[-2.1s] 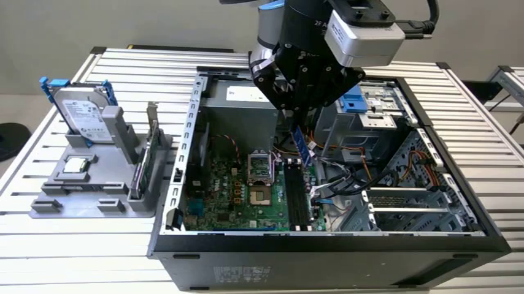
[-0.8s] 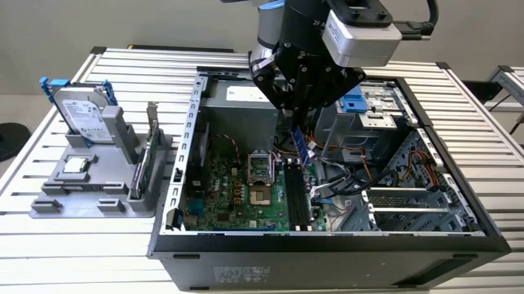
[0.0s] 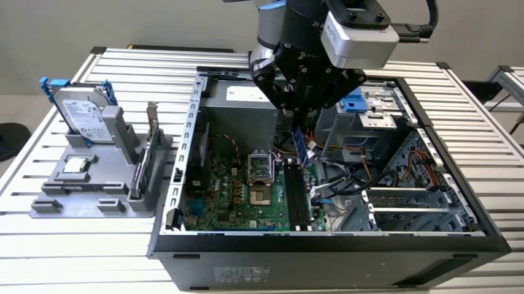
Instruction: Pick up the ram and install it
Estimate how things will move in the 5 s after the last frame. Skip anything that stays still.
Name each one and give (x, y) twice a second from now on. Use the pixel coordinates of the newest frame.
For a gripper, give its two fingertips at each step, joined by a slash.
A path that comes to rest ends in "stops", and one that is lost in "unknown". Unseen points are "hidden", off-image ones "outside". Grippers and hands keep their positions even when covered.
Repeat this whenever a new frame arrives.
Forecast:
blue RAM stick: (296, 131) (298, 132) (300, 133) (302, 133) (305, 134) (307, 135) (309, 136) stops
gripper: (293, 127)/(293, 127) (295, 128)/(295, 128) (298, 129)/(298, 129) (301, 130)/(301, 130) (305, 132)/(305, 132) (307, 132)/(307, 132) (308, 132)/(308, 132) (308, 133)/(308, 133) stops

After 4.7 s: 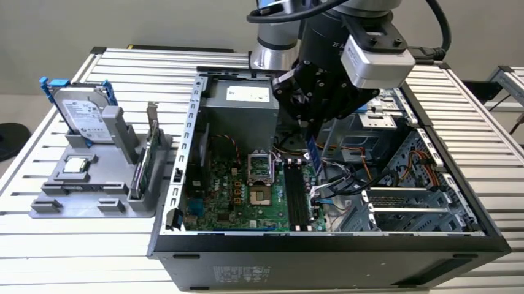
blue RAM stick: (309, 139) (309, 140) (309, 141) (309, 143) (308, 144) (308, 145) (308, 146) stops
gripper: (307, 136)/(307, 136) (307, 137)/(307, 137) (307, 138)/(307, 138) (306, 139)/(306, 139) (306, 141)/(306, 141) (305, 142)/(305, 142) (305, 143)/(305, 143) (305, 145)/(305, 145) stops

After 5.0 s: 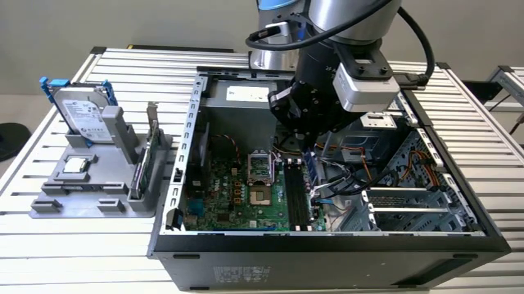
blue RAM stick: (306, 150) (306, 150) (306, 151) (305, 154) (305, 156) (305, 158) (305, 159) (304, 160) stops
gripper: (304, 147)/(304, 147) (304, 147)/(304, 147) (304, 148)/(304, 148) (303, 149)/(303, 149) (303, 152)/(303, 152) (303, 154)/(303, 154) (303, 155)/(303, 155) (302, 156)/(302, 156) stops

